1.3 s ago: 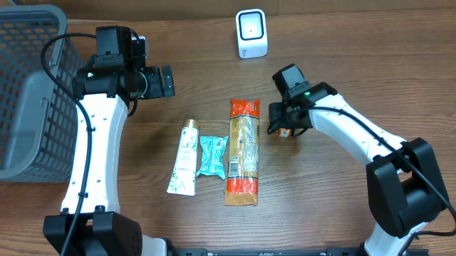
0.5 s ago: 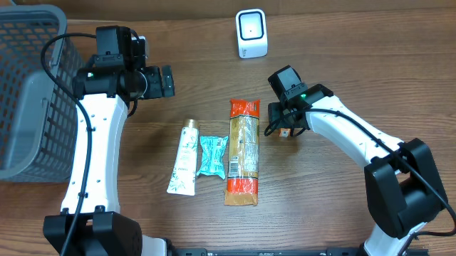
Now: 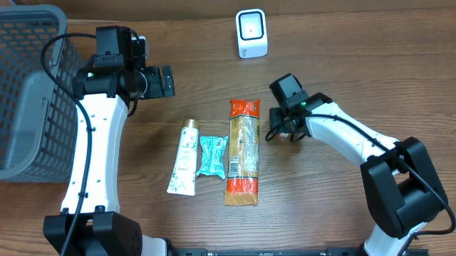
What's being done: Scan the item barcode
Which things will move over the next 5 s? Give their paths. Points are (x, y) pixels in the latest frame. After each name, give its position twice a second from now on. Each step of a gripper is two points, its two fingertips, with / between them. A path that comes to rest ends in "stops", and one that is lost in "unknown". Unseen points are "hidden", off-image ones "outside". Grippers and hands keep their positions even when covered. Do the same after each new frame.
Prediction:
robot's right gripper: (275, 123)/(294, 122) (280, 124)/(290, 123) (275, 124)/(295, 123) (271, 114)/(298, 114) (272, 113)/(307, 111) (333, 92)/(335, 93) (320, 139)/(320, 139) (276, 168)/(276, 168) (263, 151)/(263, 151) (261, 140)/(261, 140) (260, 141)/(260, 141)

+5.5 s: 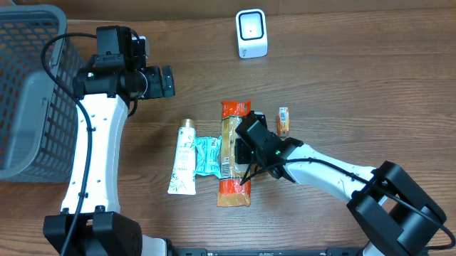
robot's right gripper: (241, 149)/(241, 149) (272, 99)/(272, 99) (311, 105)/(311, 105) (296, 116)/(296, 116) (296, 121)/(296, 121) (290, 125)/(290, 125) (277, 125)/(278, 125) (277, 129)/(277, 129) (291, 127)/(291, 127) (290, 125)/(290, 125) (290, 130)/(290, 130)

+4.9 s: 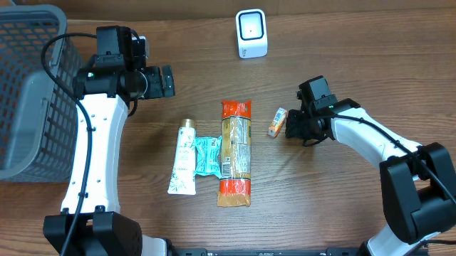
small orange tissue pack: (277, 122) (269, 120) (263, 117) (263, 117) (263, 117) (263, 117) (269, 114) (283, 108) (296, 103) (312, 99) (313, 104)
robot's right gripper: (290, 130)/(290, 130) (276, 122)/(276, 122) (259, 109)/(274, 111) (272, 107)/(292, 114) (271, 114)/(283, 118) (268, 120)/(277, 123) (271, 118)/(273, 119) (269, 119)/(274, 121) (282, 115)/(282, 115) (328, 103)/(328, 103) (321, 108)/(321, 108)

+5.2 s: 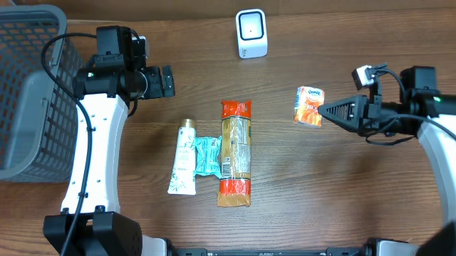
small orange tissue pack: (309, 107) (313, 107) (320, 113) (308, 85) (273, 33) (265, 26) hidden hidden hidden (386, 74) (405, 128)
robot's right gripper: (320, 111)/(320, 111) (325, 112)/(325, 112) (329, 115)/(329, 115) (319, 90)/(319, 90) (282, 34)/(282, 34) (271, 27)/(271, 27) (262, 23)/(262, 23) (255, 31)/(255, 31) (277, 34)/(277, 34) (377, 56)/(377, 56) (411, 123)/(411, 123)

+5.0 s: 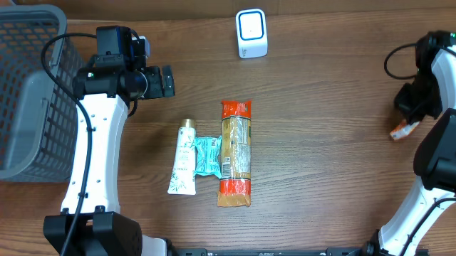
small orange tissue pack: (405, 128) (410, 146) (410, 146) (410, 146) (410, 146) (410, 146) (410, 146) (410, 146) (410, 146) (410, 146) hidden
spaghetti pack with red ends: (236, 154) (236, 154) (236, 154) (236, 154) (236, 154) (236, 154) (236, 154) (234, 154) (237, 153) (248, 142) (261, 125)
robot's right gripper: (411, 123)/(411, 123) (392, 119)/(427, 135) (312, 112)/(344, 119) (241, 147)/(270, 140) (225, 138)/(256, 133) (225, 139)/(256, 138) (221, 138)/(250, 137) (222, 145)/(248, 142) (234, 139)/(237, 139) (244, 135)/(248, 135) (256, 114)/(260, 113)

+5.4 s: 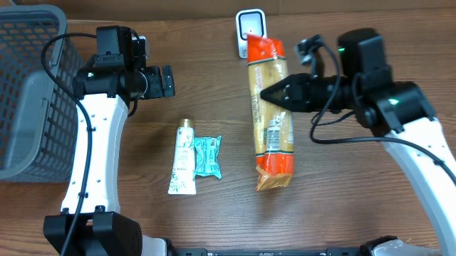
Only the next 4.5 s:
spaghetti pack with red ends: (271, 112) (278, 113) (287, 112) (304, 98) (305, 71) (249, 43) (237, 29) (242, 16) (233, 24) (231, 27)
robot's right gripper: (264, 95)/(267, 96) (276, 96)/(279, 97) (277, 96)/(280, 97) (304, 87)/(308, 84) (297, 64)/(301, 59) (238, 41)/(239, 36) (228, 29)/(228, 25) (232, 17)/(232, 13) (222, 16)/(223, 12) (222, 25)/(223, 22)

